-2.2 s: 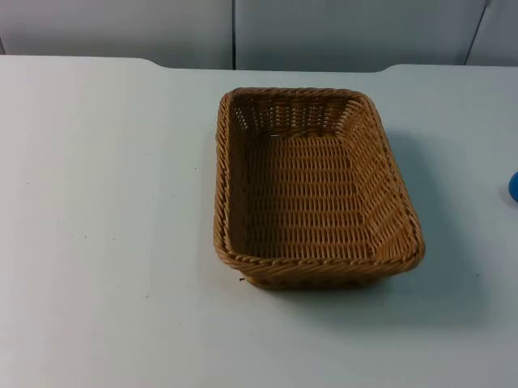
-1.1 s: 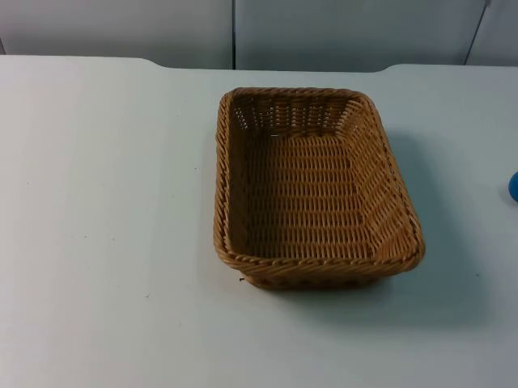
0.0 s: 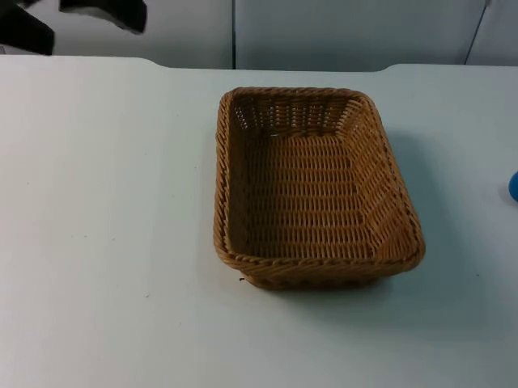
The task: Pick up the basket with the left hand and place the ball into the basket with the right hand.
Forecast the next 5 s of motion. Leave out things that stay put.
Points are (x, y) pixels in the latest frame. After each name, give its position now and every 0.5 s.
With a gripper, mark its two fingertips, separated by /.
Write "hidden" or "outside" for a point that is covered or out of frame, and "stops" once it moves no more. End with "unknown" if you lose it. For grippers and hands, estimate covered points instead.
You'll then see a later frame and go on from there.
brown wicker basket: (315, 189) (315, 189) (315, 189) (314, 190) (312, 191) (309, 192) (309, 169) (294, 145) (245, 173) (217, 191) (218, 194)
robot's left gripper: (66, 45)/(140, 27) (177, 109)/(239, 96) (198, 169)/(256, 154) (213, 194)/(269, 179) (228, 192)/(253, 184) (237, 184)/(249, 179) (239, 162)/(246, 159) (214, 141)/(222, 137) (127, 181)/(136, 176) stops

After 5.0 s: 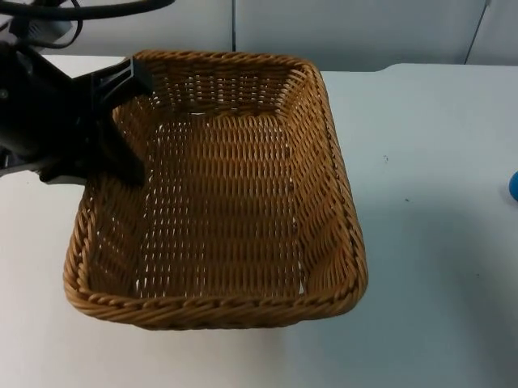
blue ball: (516, 187) (516, 187) (516, 187) (516, 187) (516, 187) (516, 187) hidden hidden (342, 16) (288, 83) (240, 144)
robot's right gripper: outside outside outside (502, 198)/outside (508, 200)/outside (511, 187)/outside outside outside outside (249, 126)/(283, 111) (230, 168)/(261, 152)

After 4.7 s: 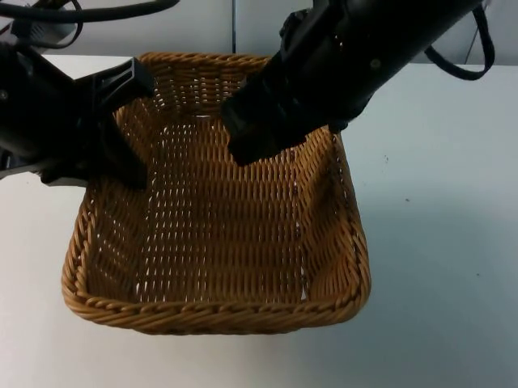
brown wicker basket: (219, 197) (219, 197) (219, 198) (219, 199) (219, 199) (219, 199) (234, 204) (273, 218) (312, 233) (318, 239) (316, 241)
blue ball: (252, 128) (232, 155) (230, 158) (231, 165) (261, 204) (264, 250) (248, 284) (262, 290) (276, 296) (278, 302) (277, 306)
robot's left gripper: (133, 185)/(143, 180) (134, 184)/(143, 179) (134, 184)/(143, 179) (134, 184)/(143, 179) (134, 184)/(143, 179) (134, 184)/(143, 179) (133, 180)/(143, 175) (173, 211)/(182, 205) (239, 221)/(247, 216) (231, 233)/(239, 229) (222, 254)/(283, 219)
robot's right gripper: (239, 153)/(272, 138) (225, 179)/(256, 164) (219, 186)/(250, 172) (213, 185)/(253, 167) (205, 187)/(254, 165) (216, 128)/(267, 103) (278, 44)/(333, 16) outside outside outside outside

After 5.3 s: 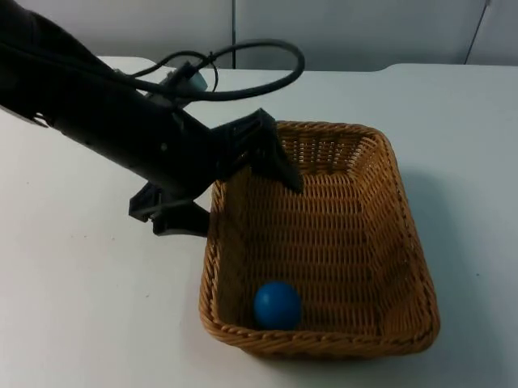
blue ball: (277, 306) (298, 304) (318, 306) (312, 305) (323, 307) stops
robot's left gripper: (229, 223)/(293, 184) (200, 65)/(276, 28) outside outside outside outside stops

